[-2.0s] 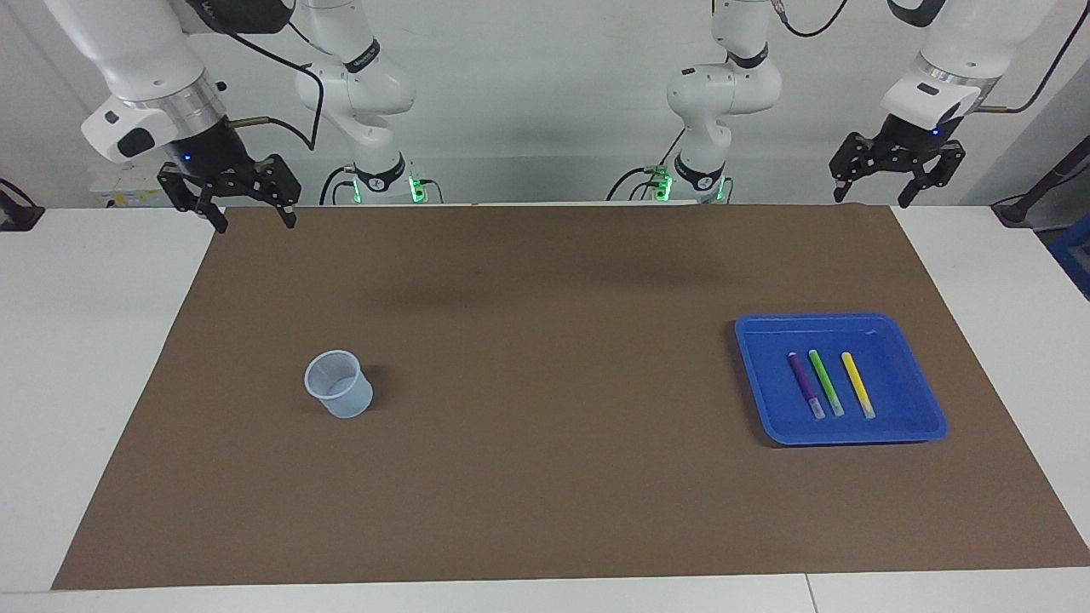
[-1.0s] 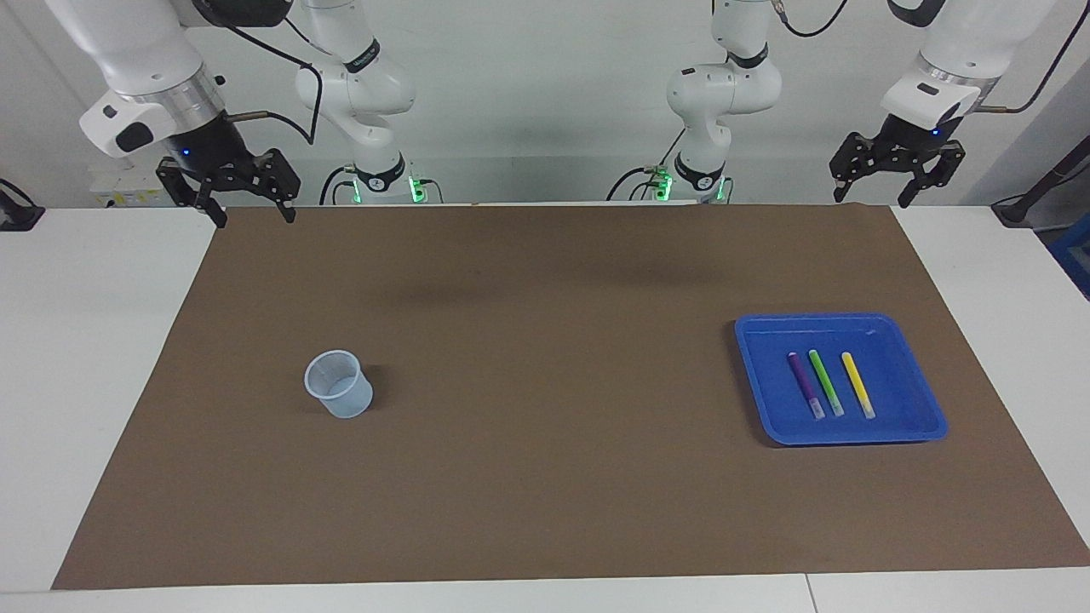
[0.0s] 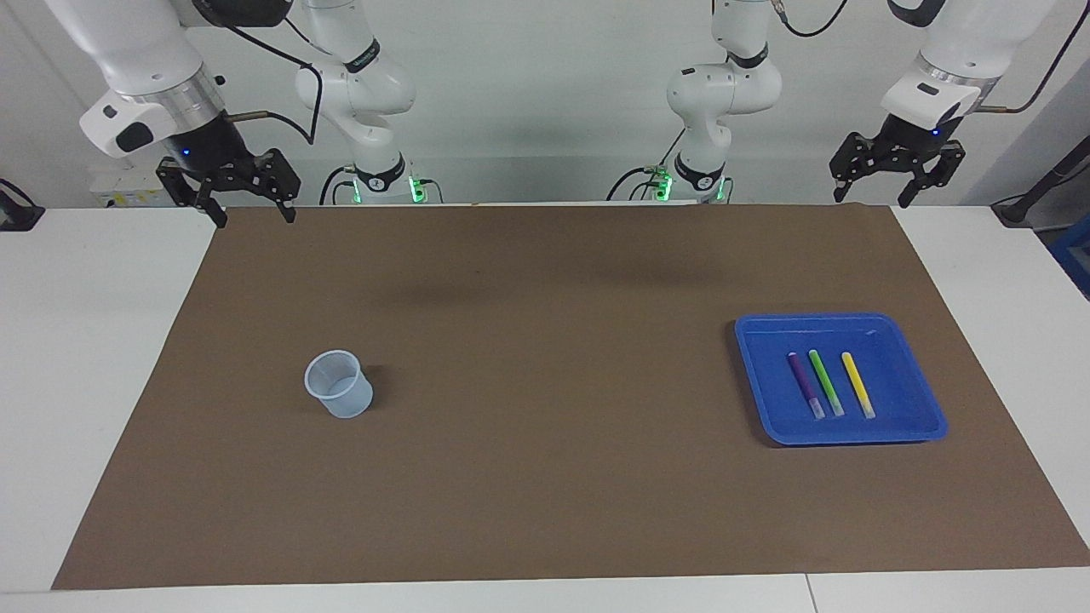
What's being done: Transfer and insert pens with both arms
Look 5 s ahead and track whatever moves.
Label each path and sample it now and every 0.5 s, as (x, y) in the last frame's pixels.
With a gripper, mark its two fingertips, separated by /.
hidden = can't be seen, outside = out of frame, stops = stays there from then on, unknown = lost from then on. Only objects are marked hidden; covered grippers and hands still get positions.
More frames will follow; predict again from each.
robot's left gripper: (843, 198)/(903, 202) (843, 198)/(903, 202) (845, 223)/(908, 226) (854, 259)/(912, 260) (838, 247)/(894, 250) (853, 284)/(912, 290) (869, 317)/(922, 320) (859, 328)/(910, 330) (854, 358)/(894, 357) (849, 369)/(874, 367) (842, 376)/(863, 375)
robot's right gripper: (225, 223)/(289, 218) (225, 223)/(289, 218) (225, 223)/(289, 218) (226, 222)/(290, 218) (232, 223)/(297, 217) (243, 224)/(307, 217) (261, 234)/(325, 226) (288, 245)/(350, 238) (331, 248)/(386, 245) (407, 244)/(459, 245) (461, 264)/(509, 266)

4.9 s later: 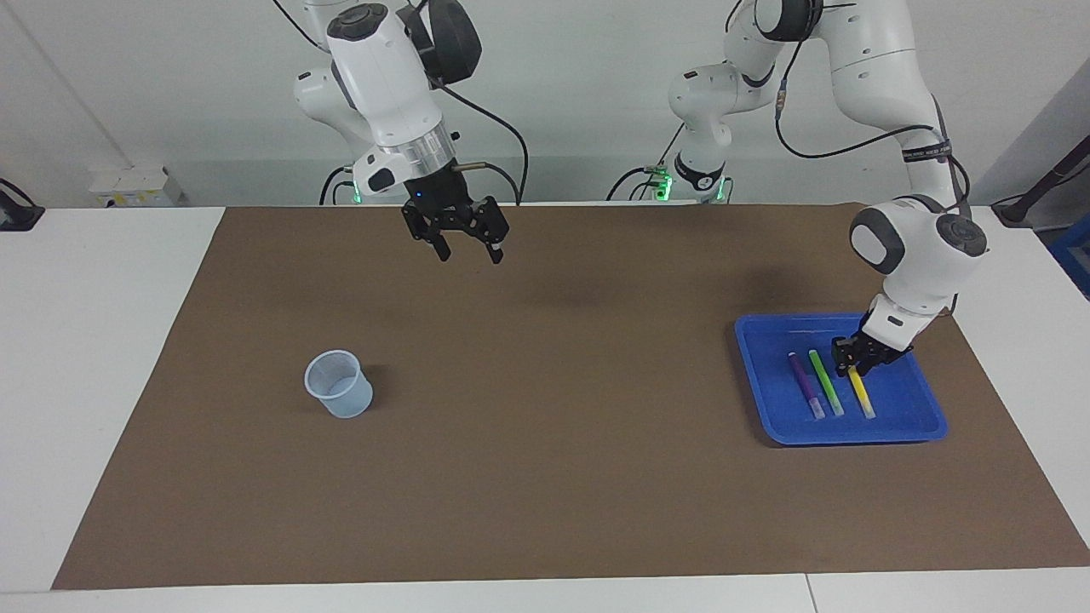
yellow pen: (858, 385) (858, 385) (858, 385) (858, 385) (847, 367) (849, 355) (840, 332) (774, 298) (710, 270) (665, 258) (648, 260)
robot's left gripper: (843, 374)/(863, 373) (848, 382)/(870, 381) (847, 391)/(870, 389) (851, 392)/(870, 390) (849, 381)/(857, 381) (849, 360)/(856, 359) (845, 341)/(851, 338) (785, 308)/(788, 303) (706, 276)/(708, 269) (662, 263)/(663, 255) (658, 267)/(658, 258)
robot's right gripper: (449, 259)/(497, 261) (497, 270)/(544, 274) (526, 274)/(573, 276) (542, 275)/(588, 276) (544, 271)/(591, 272) (555, 260)/(599, 268) (584, 239)/(620, 257) (610, 246)/(641, 267) (610, 257)/(640, 279) (623, 257)/(651, 278) (624, 254)/(653, 275)

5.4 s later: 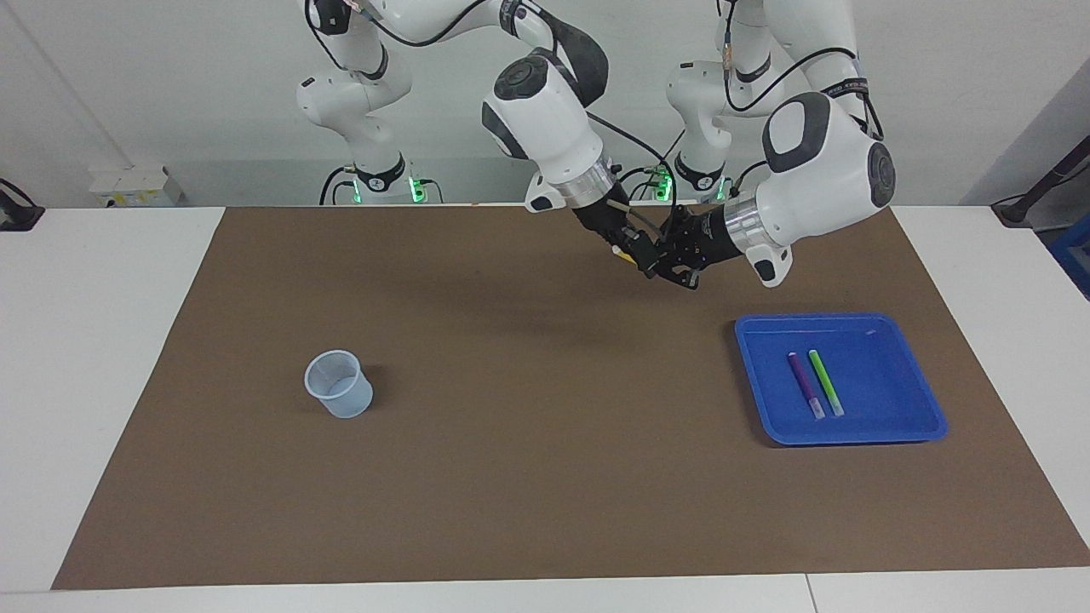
yellow pen: (640, 264) (635, 262) (634, 261) (622, 261) (586, 270) (500, 299) (341, 330) (299, 349) (306, 360) (324, 366) (345, 379)
robot's left gripper: (645, 270)/(645, 261) (641, 271)/(641, 262) (640, 270)/(639, 260) (665, 284)/(667, 237) (730, 293)/(750, 261) (803, 323)/(839, 317) (829, 339)/(873, 336) (848, 368)/(875, 365) (833, 373)/(859, 371) (827, 375)/(847, 374) (821, 378)/(838, 376)
robot's right gripper: (625, 254)/(653, 274) (630, 263)/(640, 271) (628, 263)/(634, 267) (620, 262)/(627, 266) (583, 271)/(591, 274) (495, 302)/(505, 304) (331, 334)/(342, 335) (289, 357)/(300, 357) (294, 362)/(304, 362) (317, 368)/(327, 369) (325, 367)/(347, 370)

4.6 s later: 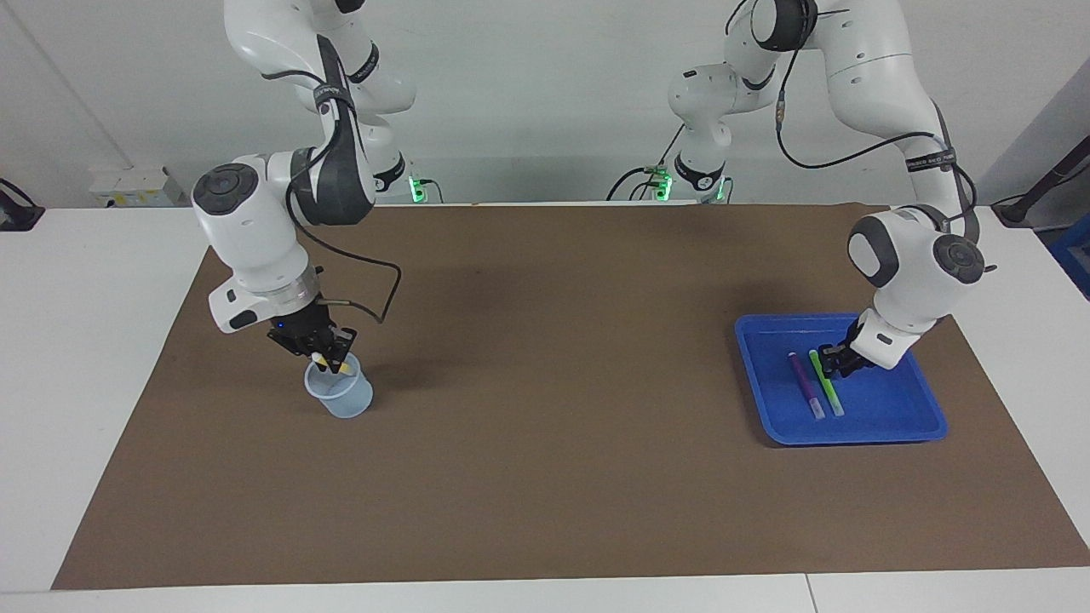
yellow pen: (336, 368) (349, 383) stops
green pen: (826, 383) (826, 383) (826, 383) (826, 383) (823, 364) (781, 339) (738, 316) (699, 303) (669, 297) stops
robot's left gripper: (829, 376)/(845, 375) (818, 379)/(836, 377) (828, 390)/(845, 388) (829, 404)/(845, 402) (826, 386)/(833, 385) (826, 372)/(834, 371) (746, 335)/(750, 329) (709, 321)/(711, 314) (669, 311)/(671, 303) stops
robot's right gripper: (327, 368)/(337, 370) (319, 365)/(352, 370) (359, 351)/(402, 363) (427, 332)/(467, 348) (499, 326)/(540, 335) (550, 322)/(582, 331) (592, 312)/(614, 327) (621, 310)/(644, 323) (645, 294)/(669, 303) (639, 296)/(665, 300) (634, 300)/(660, 303)

